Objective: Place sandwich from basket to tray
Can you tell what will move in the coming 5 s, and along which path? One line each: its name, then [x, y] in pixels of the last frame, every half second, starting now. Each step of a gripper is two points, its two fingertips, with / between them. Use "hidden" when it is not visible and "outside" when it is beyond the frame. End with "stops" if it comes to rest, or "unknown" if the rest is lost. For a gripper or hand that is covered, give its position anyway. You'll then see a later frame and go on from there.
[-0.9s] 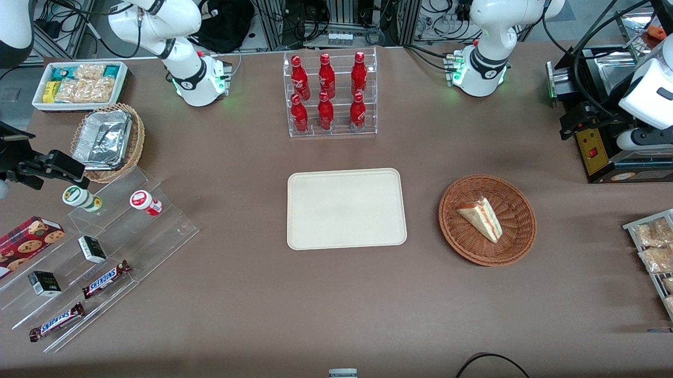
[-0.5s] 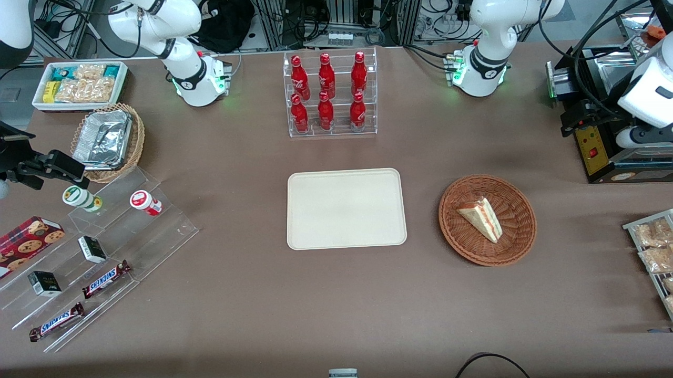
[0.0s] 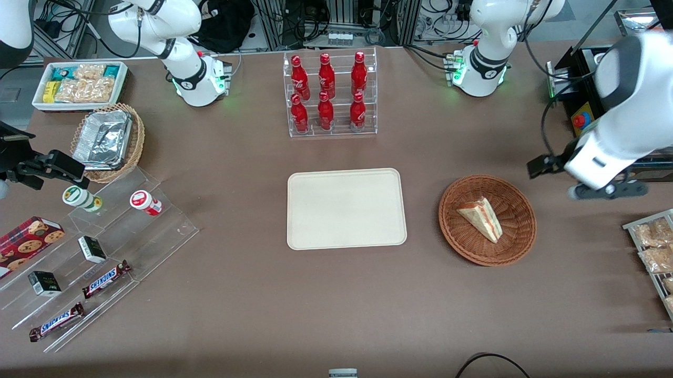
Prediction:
triangular sandwich: [482, 218] [482, 218] [482, 218] [481, 217] [480, 213] [451, 207] [385, 201] [351, 204] [347, 210] stops
gripper: [532, 176]/[570, 173] [502, 205]/[529, 190] [481, 210]/[502, 192] [472, 216]/[490, 200] [481, 216]/[488, 210] [449, 189]/[454, 186] [381, 181]/[386, 181] [346, 188]/[351, 188] [348, 198]/[352, 198] [338, 202]/[356, 199] [338, 196]/[369, 187]

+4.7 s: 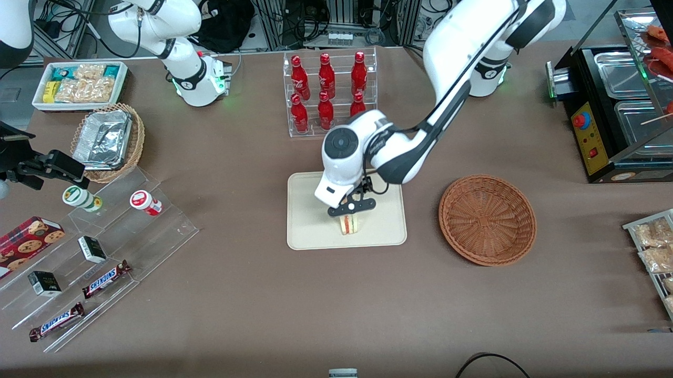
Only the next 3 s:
gripper: [334, 201]/[361, 195] [373, 192]/[405, 177] [485, 173]/[522, 155] [535, 140]/[578, 131] [553, 128]/[595, 126] [546, 149]/[591, 149] [554, 160]/[599, 159]

